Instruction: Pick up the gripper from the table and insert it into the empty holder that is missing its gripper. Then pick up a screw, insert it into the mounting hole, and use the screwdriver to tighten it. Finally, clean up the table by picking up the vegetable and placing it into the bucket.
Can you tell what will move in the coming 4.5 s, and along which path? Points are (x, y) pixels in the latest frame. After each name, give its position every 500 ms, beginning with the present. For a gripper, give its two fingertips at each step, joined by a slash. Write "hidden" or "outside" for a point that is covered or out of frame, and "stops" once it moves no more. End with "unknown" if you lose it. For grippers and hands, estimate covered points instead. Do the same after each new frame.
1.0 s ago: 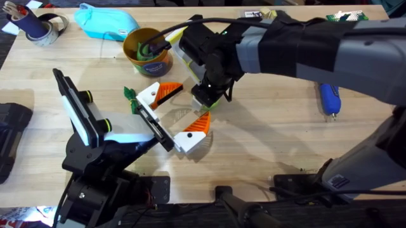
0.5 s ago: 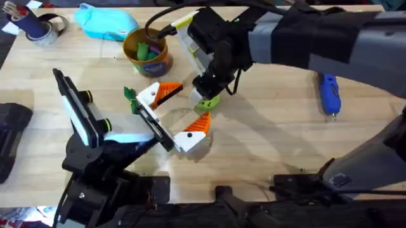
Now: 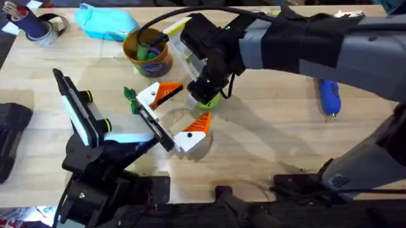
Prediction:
robot's right gripper: (193, 104)/(200, 98) (195, 102)/(198, 100) (198, 98)/(198, 98) (214, 86)/(214, 86) (215, 67)/(215, 67) (177, 57)/(177, 57) (159, 89)/(159, 89) (158, 90)/(158, 90) (158, 92)/(158, 92) (154, 91)/(154, 91)

